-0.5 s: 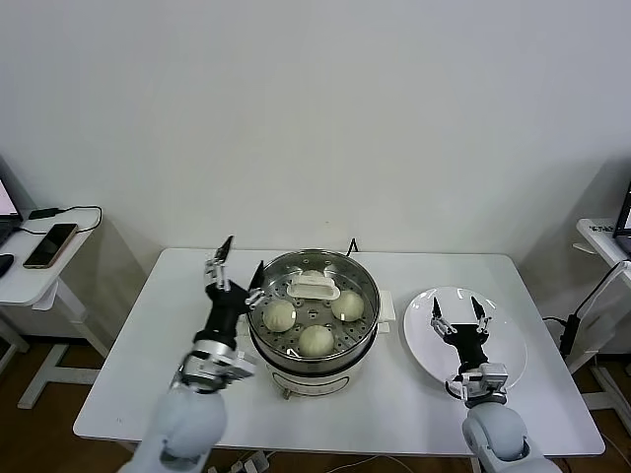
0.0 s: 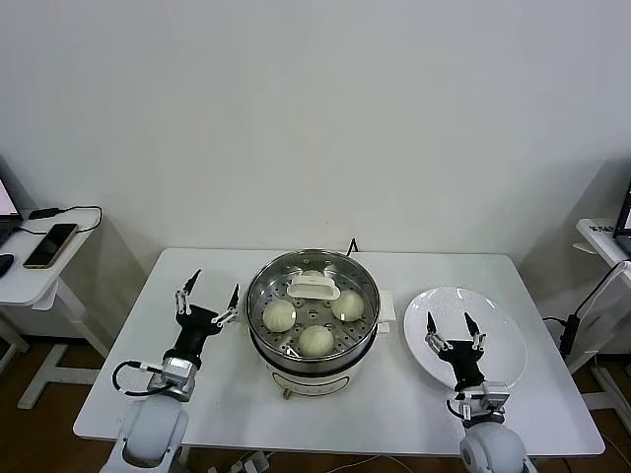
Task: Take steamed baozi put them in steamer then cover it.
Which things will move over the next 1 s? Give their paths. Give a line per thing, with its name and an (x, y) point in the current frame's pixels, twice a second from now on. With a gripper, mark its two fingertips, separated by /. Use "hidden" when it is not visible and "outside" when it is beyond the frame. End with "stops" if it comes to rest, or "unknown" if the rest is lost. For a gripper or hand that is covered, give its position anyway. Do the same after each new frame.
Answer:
robot's left gripper: (199, 268)/(238, 284) (187, 288)/(227, 300) (183, 294)/(223, 305)
robot's right gripper: (471, 314)/(434, 313) (474, 326)/(436, 324) (475, 329)/(438, 328)

